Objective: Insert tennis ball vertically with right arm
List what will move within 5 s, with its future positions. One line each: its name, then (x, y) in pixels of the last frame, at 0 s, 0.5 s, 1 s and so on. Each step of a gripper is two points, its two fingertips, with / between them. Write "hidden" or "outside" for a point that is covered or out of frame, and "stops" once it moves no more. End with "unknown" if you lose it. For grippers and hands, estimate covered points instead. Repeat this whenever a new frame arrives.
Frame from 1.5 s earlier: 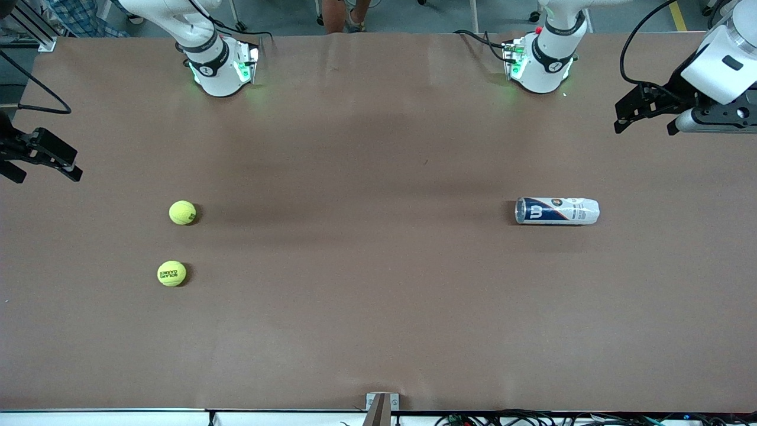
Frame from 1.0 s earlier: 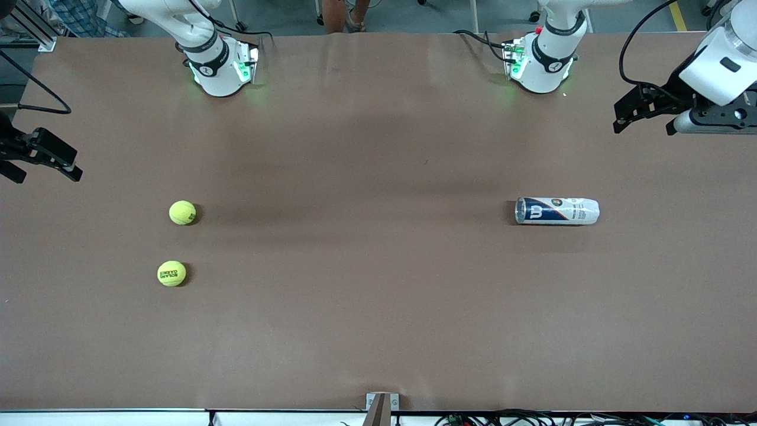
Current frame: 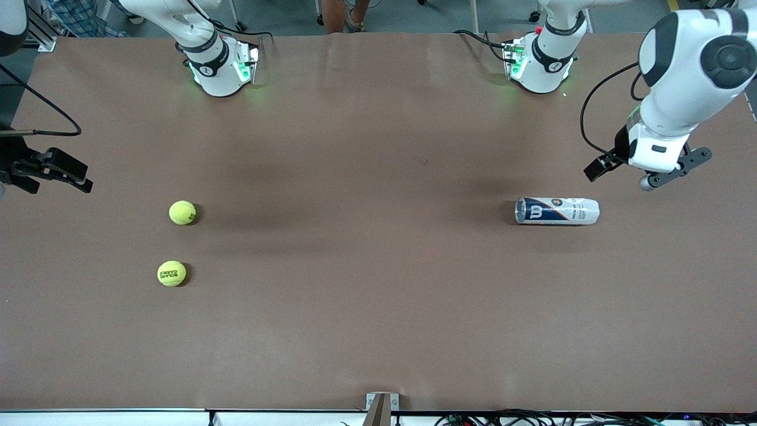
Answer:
white and blue tennis ball can: (557, 211) (557, 211) (557, 211) (557, 211) (557, 212) (557, 212) (551, 215) (521, 230) (468, 234) (426, 230) (404, 228)
robot's left gripper: (590, 178)/(623, 161) (579, 212)/(595, 182) (573, 226)/(580, 196) (565, 229)/(568, 199) (557, 228)/(559, 199) (556, 225)/(558, 202) (557, 228)/(558, 207) (526, 246)/(527, 223) (470, 251)/(473, 228) (427, 246)/(432, 223) (401, 246)/(406, 222)
robot's right gripper: (40, 189)/(89, 188) (46, 199)/(92, 200) (68, 218)/(111, 219) (89, 240)/(130, 241) (107, 245)/(146, 245) (129, 260)/(164, 261) (143, 269)/(177, 270) (143, 270)/(176, 271) (150, 270)/(182, 271) (152, 272)/(184, 273) (158, 272)/(182, 273)

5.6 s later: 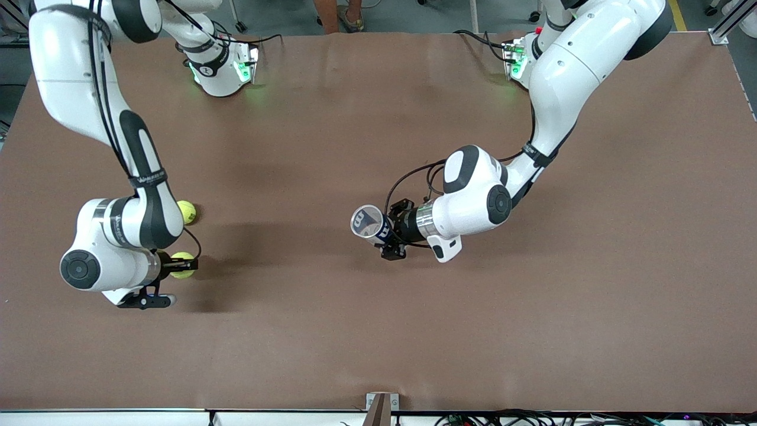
yellow tennis ball: (181, 265) (230, 232) (287, 206) (316, 207) (338, 214) (354, 220) (362, 222) (369, 227) (374, 232) stops
robot's left gripper: (374, 246)/(379, 223) (360, 242)/(364, 218) (357, 241)/(360, 217) (360, 244)/(363, 221) (360, 246)/(362, 223) (364, 249)/(366, 226) (371, 254)/(373, 232) stops
robot's right gripper: (171, 263)/(193, 263) (211, 230)/(236, 233) (284, 198)/(309, 205) (308, 191)/(331, 201) (335, 203)/(358, 214) (347, 212)/(369, 223) (354, 214)/(376, 224) (361, 218)/(383, 228) (356, 216)/(387, 230) (337, 219)/(370, 233) (236, 211)/(276, 218)

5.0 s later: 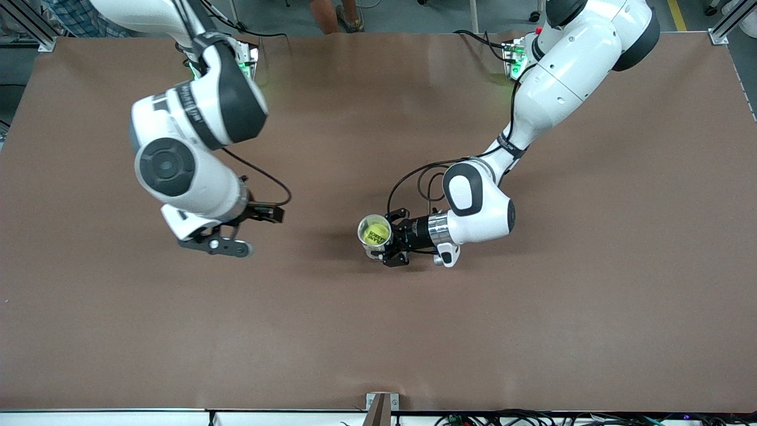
yellow tennis ball: hidden (182, 213) (182, 213) (182, 213) (182, 213) (182, 213) (187, 211) (192, 208) (236, 194) (307, 194) (330, 203)
robot's right gripper: (234, 211)/(273, 218) (183, 209)/(218, 209) (157, 206)/(190, 204) (157, 208)/(189, 206) (157, 215)/(188, 214) (163, 214)/(192, 213) (172, 214)/(193, 213) (181, 209)/(204, 207) (230, 188)/(257, 191) (300, 190)/(326, 197) (342, 206)/(367, 212)

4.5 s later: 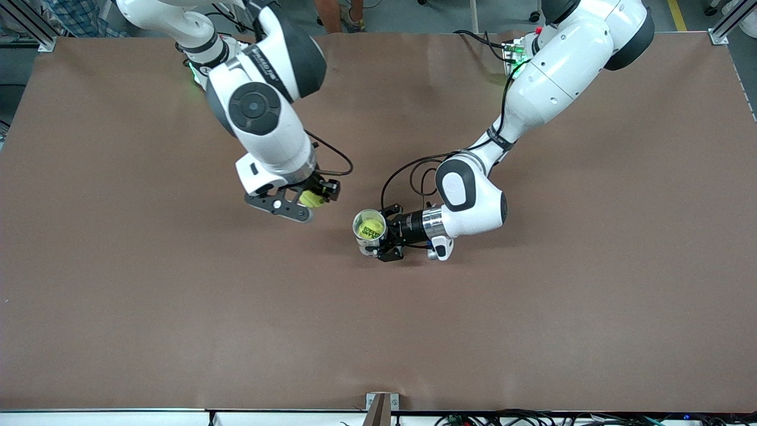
yellow tennis ball: (312, 194) (331, 204) (350, 214) (364, 221) (368, 222) (369, 223) stops
robot's left gripper: (364, 250)/(365, 227) (364, 250)/(365, 227) (363, 249)/(364, 226) (362, 249)/(363, 226) (362, 249)/(363, 226) (362, 249)/(363, 226) (363, 251)/(364, 224) (365, 253)/(366, 222) (367, 252)/(368, 221) (371, 252)/(372, 222) (380, 249)/(382, 220)
robot's right gripper: (303, 190)/(329, 198) (344, 207)/(369, 213) (353, 214)/(378, 219) (351, 219)/(376, 224) (354, 219)/(379, 224) (348, 217)/(385, 224) (329, 204)/(367, 213) (234, 166)/(277, 175) (129, 149)/(174, 151) (50, 155)/(97, 155) (19, 158)/(71, 160)

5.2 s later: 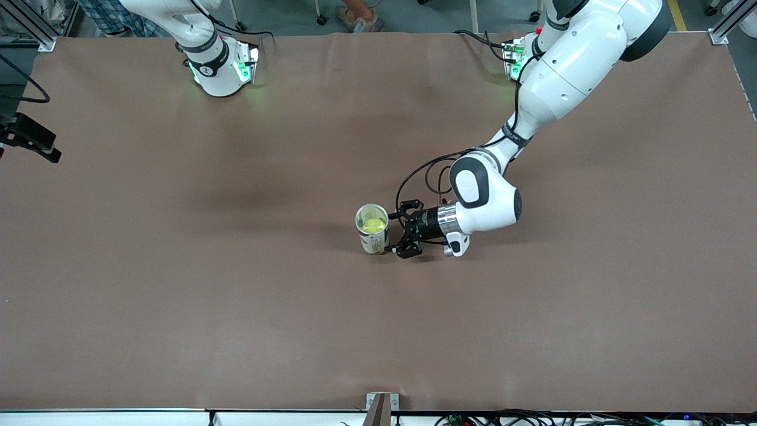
robot's left gripper: (385, 249)/(387, 219) (394, 254)/(398, 225) (447, 269)/(459, 244) (495, 259)/(521, 239) (535, 241)/(567, 228) (561, 216)/(601, 216) (612, 177)/(657, 182) (629, 155)/(675, 160) (622, 140)/(669, 144) (625, 137)/(675, 140) (631, 122)/(681, 123)
robot's right gripper: (3, 156)/(57, 159) outside/(42, 159) outside/(48, 161) stops

